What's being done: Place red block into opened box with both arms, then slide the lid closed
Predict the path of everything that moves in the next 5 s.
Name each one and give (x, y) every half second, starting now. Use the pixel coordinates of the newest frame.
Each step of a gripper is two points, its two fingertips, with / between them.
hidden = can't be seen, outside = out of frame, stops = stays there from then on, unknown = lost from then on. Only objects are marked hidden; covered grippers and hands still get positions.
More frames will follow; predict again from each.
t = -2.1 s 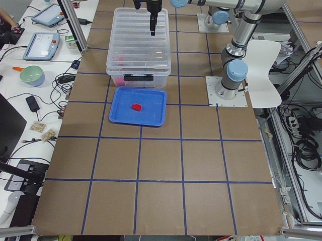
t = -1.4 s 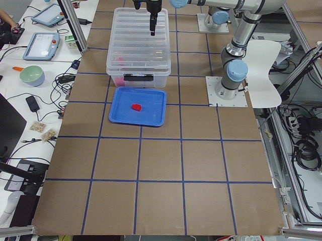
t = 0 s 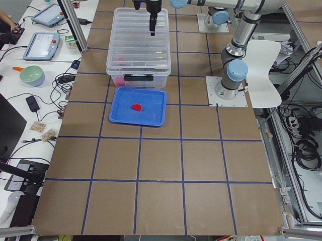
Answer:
clear ribbed plastic lid: (140, 39) (140, 39) (140, 39) (140, 36) (140, 32) (140, 28) (141, 26) (141, 23) stops
robot's left gripper: (153, 36)/(155, 26) (153, 36)/(154, 27) (153, 36)/(154, 27) (153, 36)/(154, 26) (153, 36)/(154, 26) (153, 36)/(154, 26) (153, 36)/(154, 26) (153, 36)/(154, 27) (153, 36)/(154, 27) (150, 47)/(152, 37) (142, 74)/(147, 62)
robot's right gripper: (148, 4)/outside (147, 9)/(148, 3) (147, 12)/(148, 5) (147, 11)/(148, 4) (147, 9)/(149, 2) (147, 6)/outside (147, 4)/outside (148, 1)/outside outside stops

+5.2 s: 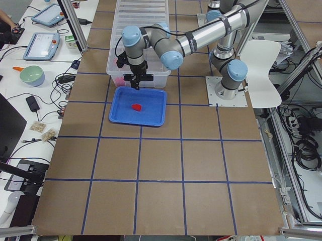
red block: (136, 107) (137, 107) (137, 107) (137, 107) (135, 92) (133, 76) (136, 70) (141, 68) (144, 66) hidden hidden
robot's left gripper: (138, 88)/(145, 77) (135, 105)/(142, 94) (136, 112)/(142, 100) (137, 113)/(141, 105) (137, 108)/(139, 104) (135, 83)/(137, 79) (141, 61)/(142, 57) (146, 64)/(147, 60) (150, 70)/(150, 67) (152, 75)/(153, 72) (154, 77)/(154, 74)

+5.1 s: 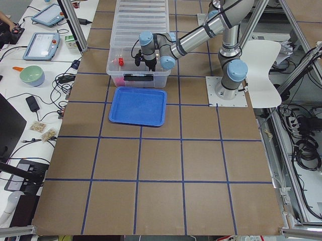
clear ribbed plastic lid: (141, 21) (141, 21) (141, 21) (141, 21) (141, 21) (141, 21) (141, 21) (141, 22) (140, 23) (140, 28) (140, 32)
robot's left gripper: (154, 78)/(155, 74) (153, 79)/(154, 74) (151, 76)/(152, 66) (150, 62)/(151, 51) (151, 45)/(153, 35) (152, 40)/(153, 30) stops
robot's right gripper: outside outside outside outside outside outside outside outside (150, 0)/outside (150, 4)/outside (150, 9)/(150, 2)

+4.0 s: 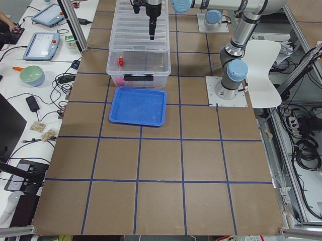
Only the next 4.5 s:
clear ribbed plastic lid: (140, 23) (140, 28) (140, 32) (139, 35) (139, 37) stops
robot's right gripper: (150, 0)/outside (150, 4)/outside (150, 9)/(150, 2) (150, 10)/(150, 4) (150, 11)/(150, 5) (149, 10)/(150, 4) outside outside stops

